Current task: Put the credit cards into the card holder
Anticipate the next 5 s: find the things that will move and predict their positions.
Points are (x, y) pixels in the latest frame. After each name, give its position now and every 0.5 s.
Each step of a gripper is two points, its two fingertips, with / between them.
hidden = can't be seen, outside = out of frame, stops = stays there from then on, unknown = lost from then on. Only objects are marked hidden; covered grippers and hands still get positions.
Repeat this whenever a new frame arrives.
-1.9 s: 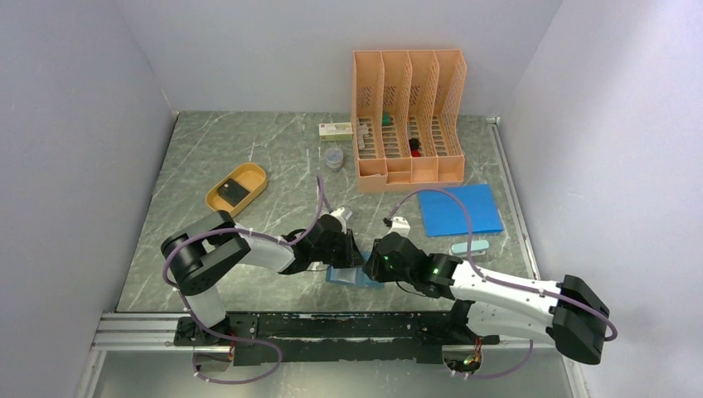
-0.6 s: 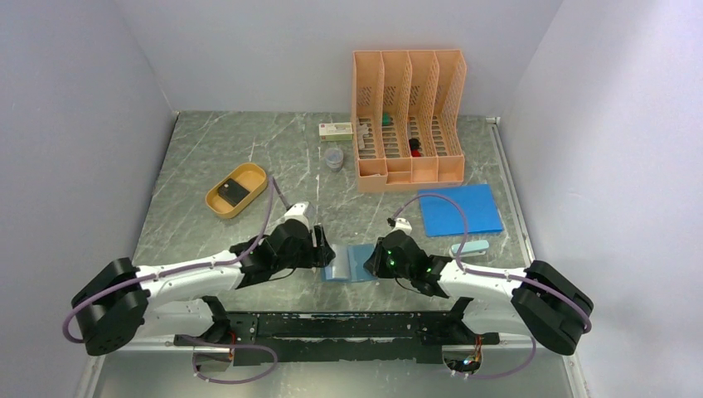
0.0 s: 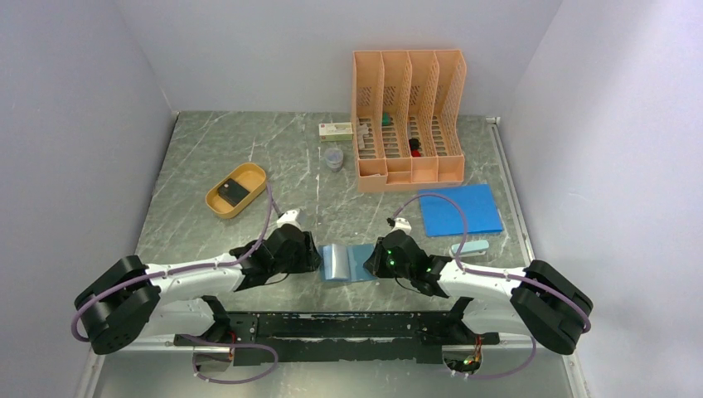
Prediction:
robot's left gripper: (308, 260)/(321, 259) (311, 263)/(323, 262) (323, 264)/(324, 264) (327, 258)/(327, 258) (327, 259)/(327, 259) (327, 259)/(328, 259) (327, 259)/(327, 259) (326, 261)/(326, 261) (320, 261)/(324, 261) (322, 242)/(336, 242) (349, 249)/(354, 248)
robot's right gripper: (365, 264)/(367, 264) (365, 264)/(367, 264) (365, 265)/(367, 265) (365, 260)/(372, 260) (341, 260)/(355, 258) (329, 263)/(350, 260) (338, 261)/(351, 259) (348, 261)/(356, 260) (356, 263)/(359, 263) stops

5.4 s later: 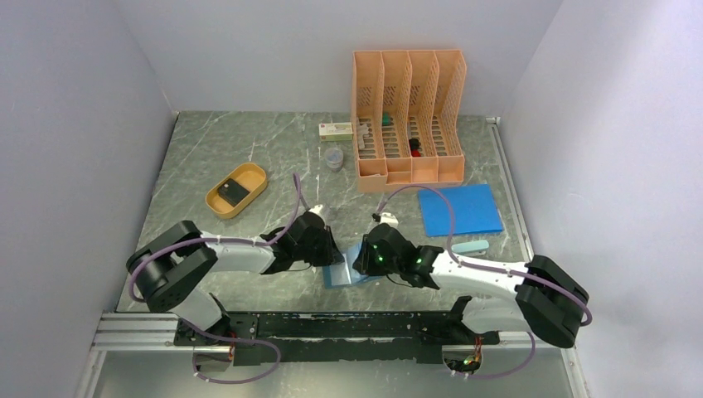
blue card holder with clear sleeves: (351, 266) (351, 266) (351, 267) (351, 267) (351, 267) (351, 267) (351, 267) (348, 268) (342, 268) (337, 269) (335, 269)
robot's left gripper: (342, 260)/(344, 259) (343, 259)/(343, 259) (343, 258)/(344, 258) (344, 258)/(344, 258) (344, 258)/(344, 258) (344, 258)/(344, 258) (344, 258)/(344, 258) (344, 258)/(344, 258) (333, 260)/(334, 260) (327, 261)/(329, 261) (320, 259)/(327, 259)
robot's right gripper: (354, 265)/(360, 265) (362, 264)/(370, 265) (375, 262)/(383, 263) (366, 255)/(373, 255) (364, 263)/(371, 263) (366, 266)/(374, 267) (361, 267)/(367, 268) (353, 267)/(359, 267) (350, 263)/(357, 264) (345, 262)/(351, 263) (332, 265)/(338, 265)

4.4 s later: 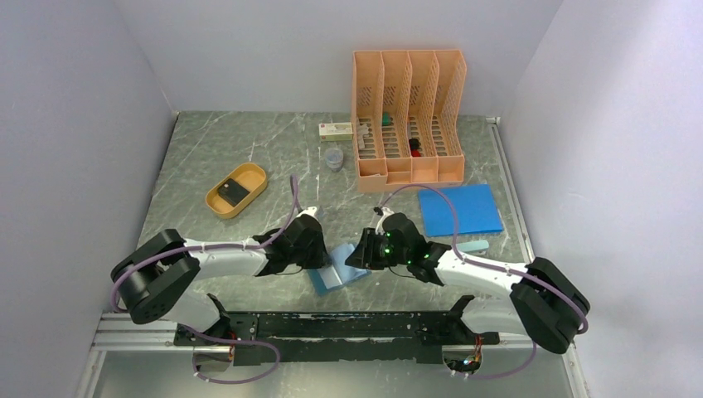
blue card holder with clear sleeves: (337, 269) (335, 269) (335, 269) (335, 268) (335, 268) (342, 271) (357, 276) (361, 277) stops
robot's left gripper: (329, 261)/(330, 261) (322, 259)/(327, 259) (315, 252)/(329, 250) (316, 252)/(331, 249) (322, 253)/(328, 252) (327, 256)/(327, 256) (345, 261)/(345, 261) (350, 264)/(352, 264) (354, 263)/(358, 263) stops
robot's right gripper: (346, 262)/(352, 262) (335, 265)/(341, 264) (328, 269)/(335, 267) (328, 271)/(334, 269) (328, 274)/(334, 272) (333, 265)/(342, 262) (350, 270)/(363, 267) (352, 272)/(366, 269) (356, 273)/(369, 271) (365, 274)/(374, 273) (365, 274)/(375, 274)

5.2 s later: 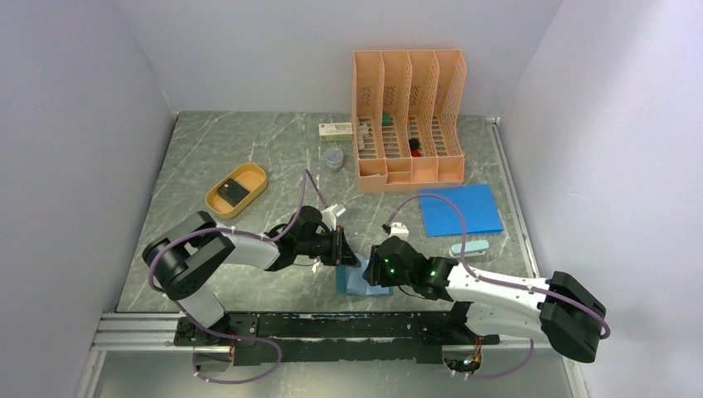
robot's right gripper: (364, 274)/(374, 273) (357, 273)/(373, 270) (351, 275)/(372, 272) (351, 275)/(371, 272) (362, 274)/(371, 273) (367, 273)/(374, 273) (375, 272)/(383, 272) (384, 269)/(396, 270) (354, 267)/(368, 265) (359, 275)/(371, 274) (357, 273)/(371, 272)

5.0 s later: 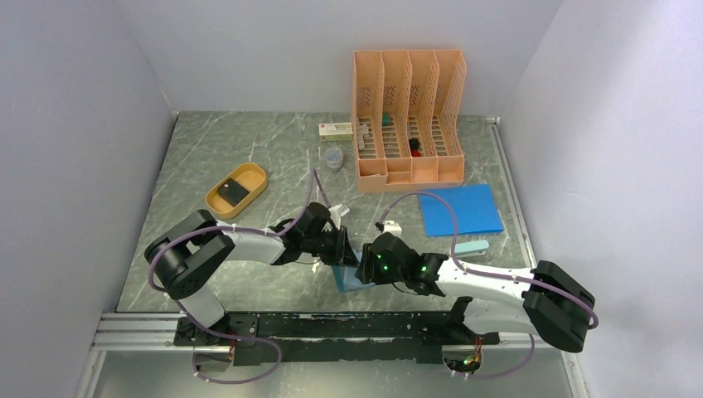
blue card holder with clear sleeves: (358, 269) (360, 264) (360, 260) (358, 258) (357, 257) (356, 257) (356, 257) (356, 257) (355, 255) stops
robot's right gripper: (357, 273)/(371, 272) (360, 269)/(376, 269) (368, 271)/(382, 271) (370, 265)/(382, 266) (370, 264)/(381, 265) (368, 265)/(380, 266) (369, 264)/(384, 265) (364, 268)/(384, 267) (358, 264)/(380, 263) (361, 260)/(378, 260) (361, 257)/(376, 257)

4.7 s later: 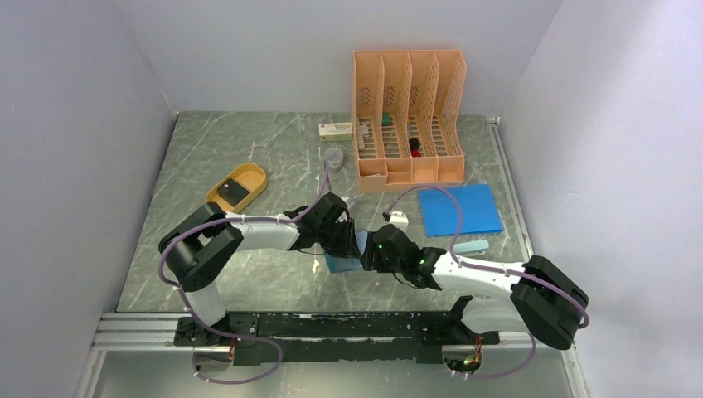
robot's left gripper: (355, 258)/(360, 258) (351, 257)/(357, 257) (350, 257)/(356, 256) (350, 257)/(356, 256) (350, 256)/(356, 256) (350, 256)/(356, 256) (345, 252)/(352, 252) (341, 246)/(344, 246) stops
robot's right gripper: (362, 259)/(378, 260) (360, 255)/(375, 256) (366, 254)/(381, 254) (359, 264)/(365, 262) (357, 259)/(359, 259) (357, 260)/(357, 260) (356, 258)/(356, 258) (356, 258)/(356, 258) (356, 258)/(356, 258) (356, 258)/(356, 258) (368, 256)/(371, 256)

